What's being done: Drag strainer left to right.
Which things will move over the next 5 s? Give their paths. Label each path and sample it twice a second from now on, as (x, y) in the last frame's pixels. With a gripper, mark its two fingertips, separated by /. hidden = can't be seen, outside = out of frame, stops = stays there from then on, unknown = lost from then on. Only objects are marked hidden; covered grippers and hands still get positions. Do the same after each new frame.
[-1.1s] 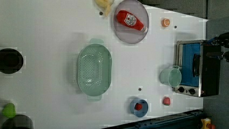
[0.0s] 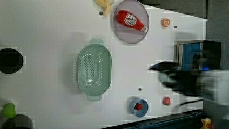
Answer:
green oval strainer: (94, 70) (94, 70) (94, 70) (96, 70) (103, 70) (114, 70) (125, 70) (137, 67) (145, 67) (153, 67) (155, 67)
black robot gripper: (147, 69)/(162, 83) (113, 74)/(122, 91) (95, 68)/(100, 86) (100, 62)/(103, 80) (108, 62)/(110, 79) (117, 63)/(118, 79) (127, 64)/(127, 79) (139, 62)/(139, 77) (147, 61)/(148, 76) (156, 61)/(156, 76) (158, 63)/(161, 77)

